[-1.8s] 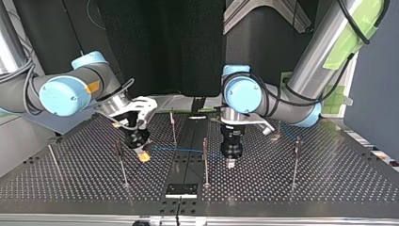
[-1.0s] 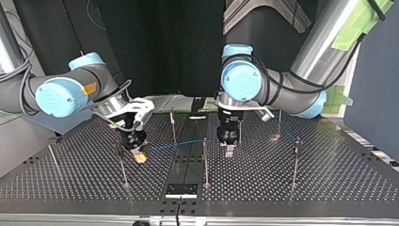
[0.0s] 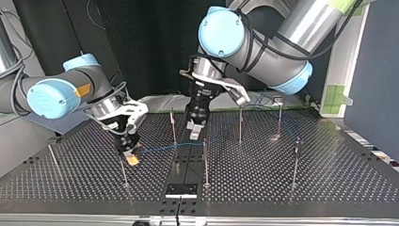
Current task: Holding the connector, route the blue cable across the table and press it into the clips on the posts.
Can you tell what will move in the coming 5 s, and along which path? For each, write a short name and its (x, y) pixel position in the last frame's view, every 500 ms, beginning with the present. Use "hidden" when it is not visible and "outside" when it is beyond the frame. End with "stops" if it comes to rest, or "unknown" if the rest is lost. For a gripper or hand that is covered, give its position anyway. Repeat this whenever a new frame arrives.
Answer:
blue cable with connector: (222, 134) (221, 134) (221, 134) (221, 134) (221, 134) (220, 134) (220, 134) (221, 132) (223, 129) (223, 127) (223, 125)
robot's left gripper: (192, 133) (183, 139) (179, 141) (175, 147) (176, 152) (176, 150) (181, 142) (178, 127) (181, 119) (186, 112) (189, 101)
robot's right gripper: (137, 155) (135, 155) (135, 155) (135, 155) (135, 155) (135, 155) (138, 151) (144, 135) (145, 124) (147, 115) (148, 103)

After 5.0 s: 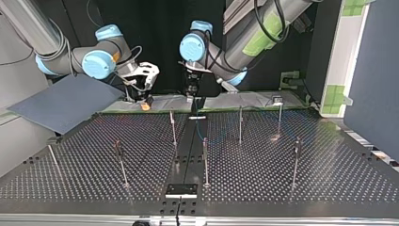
blue cable with connector: (223, 125) (223, 126) (222, 126) (220, 127) (218, 128) (216, 129) (214, 129) stops
robot's left gripper: (189, 101) (188, 106) (189, 114) (190, 122) (192, 132) (188, 123) (183, 113) (173, 101) (153, 98) (149, 108) (149, 106)
robot's right gripper: (148, 103) (148, 103) (143, 107) (141, 112) (133, 117) (128, 119) (121, 121) (121, 121) (119, 124) stops

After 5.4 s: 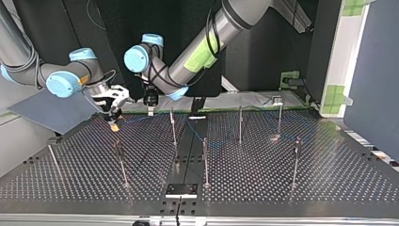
blue cable with connector: (212, 130) (212, 130) (212, 130) (212, 130) (211, 130) (209, 130) (206, 130) (201, 131) (198, 132) stops
robot's left gripper: (150, 111) (155, 114) (150, 123) (152, 120) (154, 121) (152, 121) (144, 128) (138, 133) (140, 142) (142, 154) (145, 158)
robot's right gripper: (119, 124) (119, 124) (120, 124) (120, 124) (120, 125) (117, 128) (104, 137) (99, 139) (92, 145) (93, 146) (88, 149)

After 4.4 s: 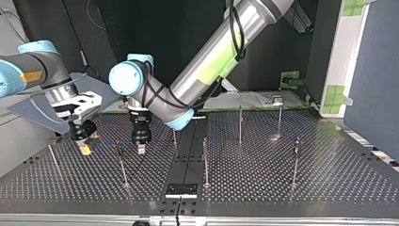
robot's left gripper: (141, 152) (145, 158) (140, 148) (139, 137) (138, 131) (143, 136) (144, 136) (143, 137) (145, 131) (154, 120) (165, 105)

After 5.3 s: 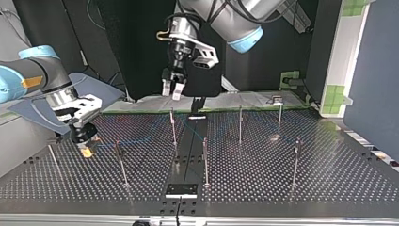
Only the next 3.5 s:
robot's left gripper: (171, 96) (182, 81) (196, 73) (208, 66) (214, 61) stops

